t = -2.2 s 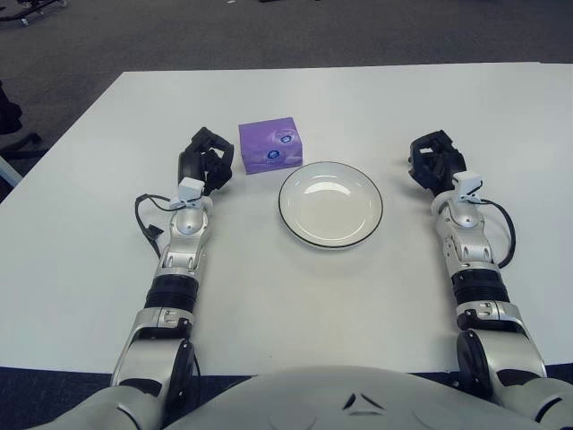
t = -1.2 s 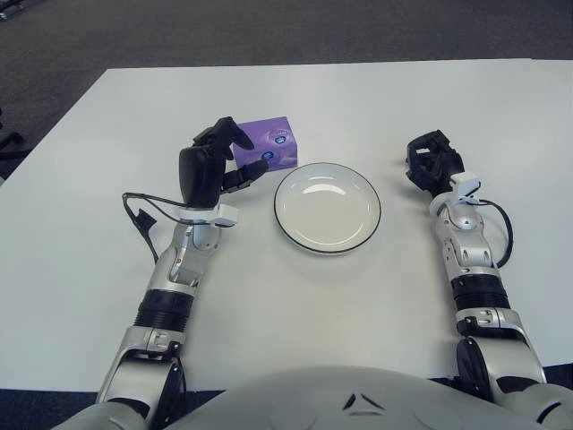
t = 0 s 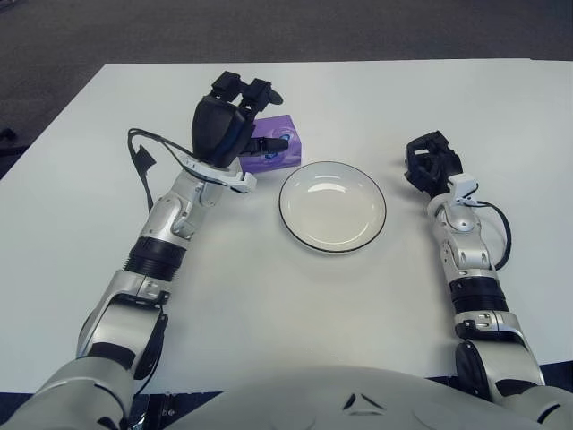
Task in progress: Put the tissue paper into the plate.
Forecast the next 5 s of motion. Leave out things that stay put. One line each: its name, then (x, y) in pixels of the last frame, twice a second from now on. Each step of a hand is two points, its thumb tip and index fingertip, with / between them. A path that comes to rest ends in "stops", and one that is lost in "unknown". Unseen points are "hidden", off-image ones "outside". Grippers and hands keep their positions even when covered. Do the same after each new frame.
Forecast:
purple tissue pack: (269, 143) (269, 143) (269, 143) (269, 144) (268, 143) (267, 143) (261, 141) (256, 140) (263, 130) (282, 120) (315, 136)
left robot hand: (287, 144)/(281, 101) (288, 147)/(292, 89) (289, 155)/(295, 96) (289, 161)/(295, 110) (288, 161)/(294, 113) (287, 163)/(292, 113) (280, 166)/(287, 117) (274, 166)/(282, 120) (283, 157)/(292, 112) (299, 151)/(312, 104) (320, 176)/(343, 125)

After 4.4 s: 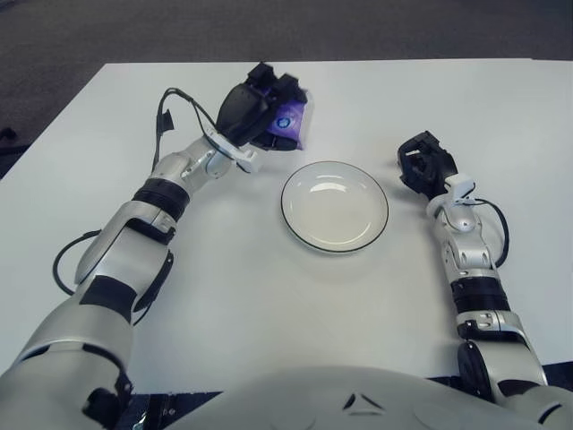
purple tissue pack: (276, 116) (308, 133) (341, 150) (346, 173) (346, 188) (344, 194) (342, 200) stops
left robot hand: (295, 146)/(306, 100) (316, 171)/(337, 120) (336, 195)/(367, 141) (342, 218)/(376, 165) (337, 230)/(384, 178) (329, 232)/(385, 173) (320, 234)/(386, 167) (304, 211)/(353, 129) (285, 190)/(304, 105) (258, 162)/(258, 94) (247, 166)/(243, 116)
right robot hand: (404, 161)/(399, 162) (403, 161)/(398, 161) (403, 161)/(397, 160) (402, 161)/(397, 159) (400, 161)/(395, 159) (396, 157)/(394, 153) (391, 152)/(393, 148) stops

